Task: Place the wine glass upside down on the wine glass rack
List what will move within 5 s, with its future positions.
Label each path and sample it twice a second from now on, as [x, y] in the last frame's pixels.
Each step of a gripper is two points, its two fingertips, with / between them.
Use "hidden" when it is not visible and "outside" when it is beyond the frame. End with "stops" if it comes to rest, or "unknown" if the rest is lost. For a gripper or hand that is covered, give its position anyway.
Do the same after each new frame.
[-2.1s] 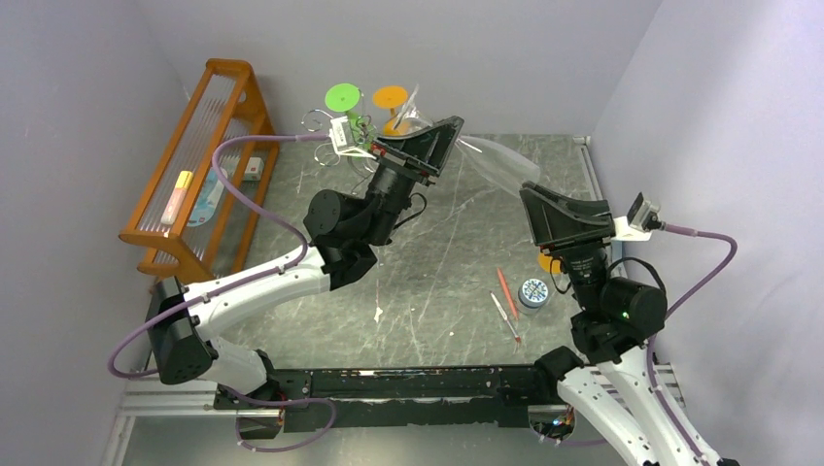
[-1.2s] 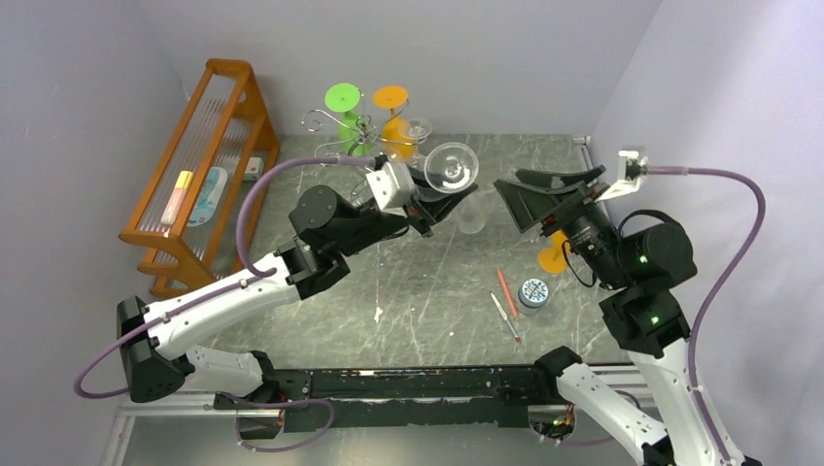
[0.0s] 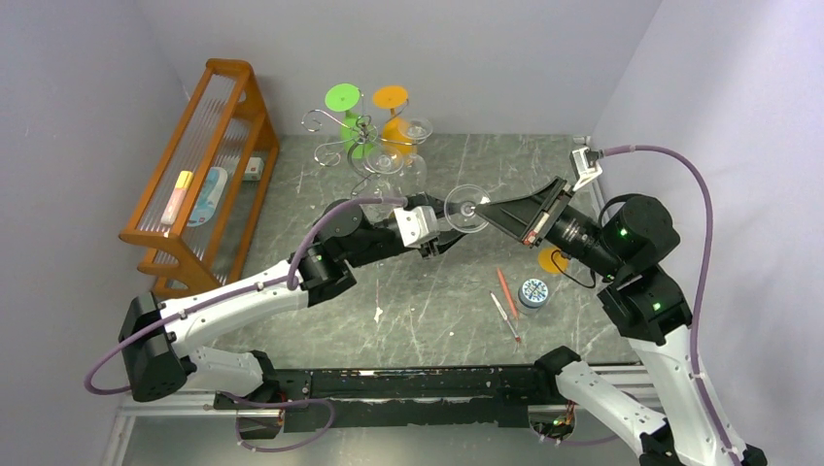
clear wine glass: [465, 224] [467, 228] [440, 236] [374, 200] [316, 172] [284, 168] [294, 169] [319, 166] [326, 165] [323, 165] [318, 162]
robot's left gripper: [474, 208]/[479, 226] [479, 218]/[479, 220] [456, 244]/[457, 246] [371, 197]/[373, 199] [300, 164]/[302, 164] [283, 158]/[285, 159] [304, 156]/[305, 157] [328, 157]/[329, 158] [334, 156]/[335, 157] [332, 146]/[333, 147] [327, 139]/[328, 140]
robot's right gripper: [478, 207]/[478, 207] [483, 206]/[483, 207] [494, 192]/[501, 200] [508, 184]/[521, 193] [510, 185]/[525, 194] [510, 186]/[526, 195] [518, 188]/[533, 198] [516, 189]/[531, 198] [513, 189]/[529, 198] [507, 187]/[522, 196] [504, 188]/[518, 197]

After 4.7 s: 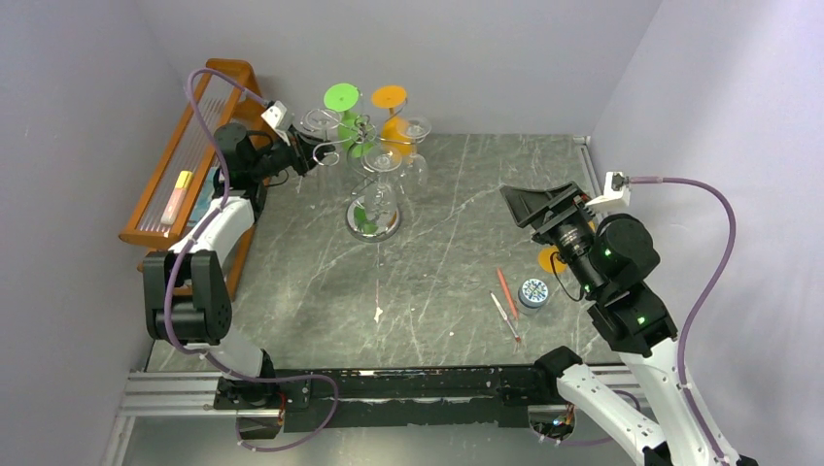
orange wine glass: [569, 245] [569, 245] [569, 245] [569, 245] [569, 245] [569, 245] [569, 245] [567, 246] [554, 237] [533, 199] [531, 167]
robot's left gripper: [332, 146]/[333, 147] [324, 136]/[325, 137] [319, 144]/[320, 145] [320, 147]/[324, 149] [304, 164]/[325, 171] [273, 191]/[303, 183] [263, 203]/[297, 193] [256, 194]/[294, 188] [251, 188]/[290, 183] [288, 168]/[319, 178] [321, 141]/[331, 160]
robot's right gripper: [505, 188]/[519, 198] [503, 188]/[518, 197] [503, 189]/[518, 199] [503, 191]/[517, 200] [504, 191]/[520, 201] [515, 188]/[539, 201] [548, 203]/[573, 219] [547, 218]/[564, 228] [549, 224]/[549, 224] [539, 187]/[539, 187] [545, 164]/[545, 164]

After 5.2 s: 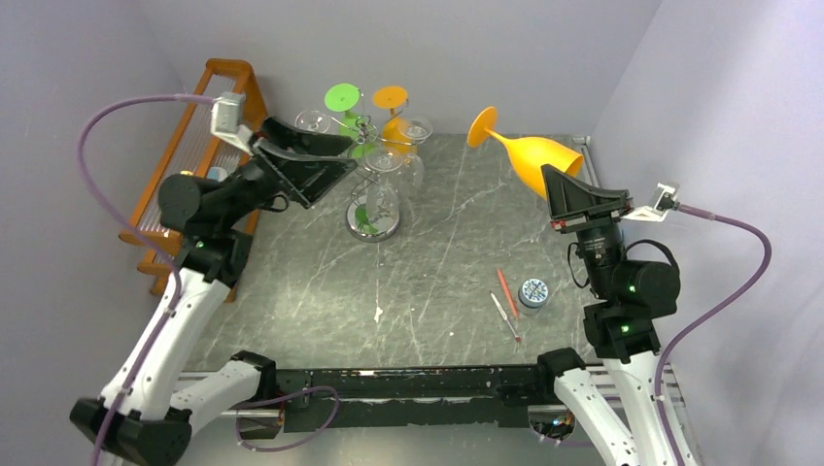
orange wine glass: [530, 157] [535, 157] [528, 159] [529, 159] [515, 156] [494, 154] [474, 179] [472, 199] [474, 206] [475, 206] [472, 212]
robot's left gripper: [351, 139]/[355, 159] [440, 153]/[441, 163] [482, 150]/[483, 156] [496, 138]/[507, 142] [502, 126]/[503, 127] [478, 125]/[479, 126] [478, 164]/[479, 166] [480, 190]/[482, 191] [483, 200]/[484, 202] [465, 205]/[481, 233] [451, 230]/[473, 247]
robot's right gripper: [547, 164]/[547, 164] [558, 168]/[558, 168] [555, 172]/[555, 172] [558, 177]/[558, 177] [548, 181]/[548, 181] [545, 189]/[545, 178] [538, 174]/[545, 166] [512, 183]/[516, 174] [489, 183]/[489, 183] [488, 185]/[488, 185] [481, 194]/[481, 194]

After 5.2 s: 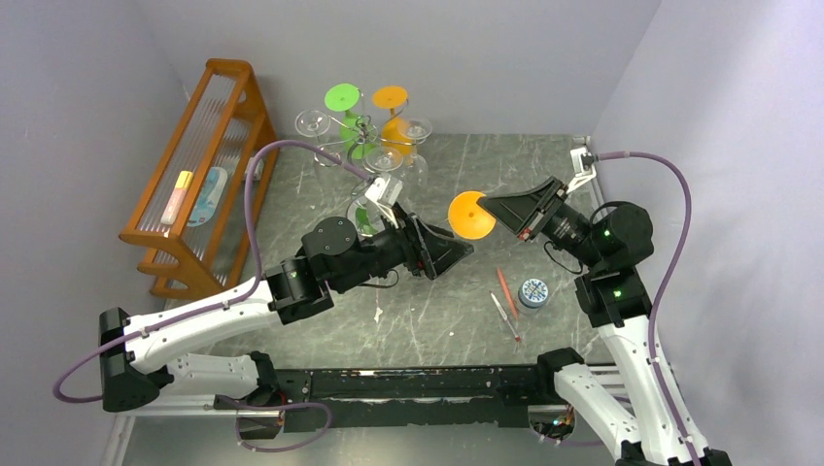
orange wine glass: [470, 215] [465, 219] [443, 232] [394, 234] [343, 216] [341, 183] [340, 178] [345, 173] [348, 167] [335, 165] [325, 165]
robot's left gripper: [453, 234]/[472, 245] [459, 236]/[466, 239] [451, 239]/[451, 239] [404, 248]/[404, 248] [349, 205]/[349, 205] [351, 167]/[351, 167] [346, 157]/[346, 156] [349, 147]/[349, 147] [352, 144]/[352, 144] [333, 136]/[333, 136] [324, 140]/[324, 140]
robot's right gripper: [480, 199]/[480, 199] [474, 211]/[474, 211] [473, 210]/[481, 205] [488, 188]/[500, 191] [496, 184]/[507, 190] [506, 186]/[517, 193] [509, 188]/[520, 195] stops

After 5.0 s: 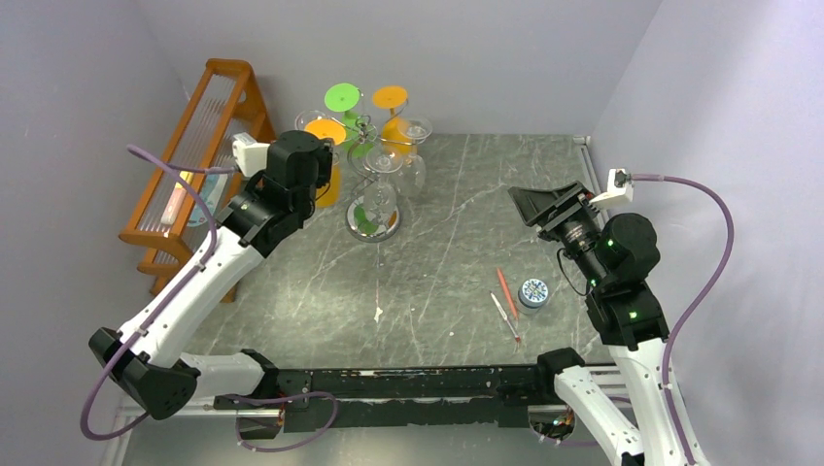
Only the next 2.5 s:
orange wine glass: [324, 165] [326, 171] [328, 176] [333, 187] stops
robot's left gripper: [326, 140]/[326, 140] [322, 144]/[322, 144] [331, 154]/[331, 153] [338, 166]/[339, 162] [326, 179]/[335, 163] [277, 213]/[311, 211]
robot's right gripper: [512, 189]/[524, 195] [513, 189]/[523, 196] [512, 190]/[523, 196] [512, 190]/[523, 197] [512, 194]/[524, 201] [513, 225]/[543, 238]

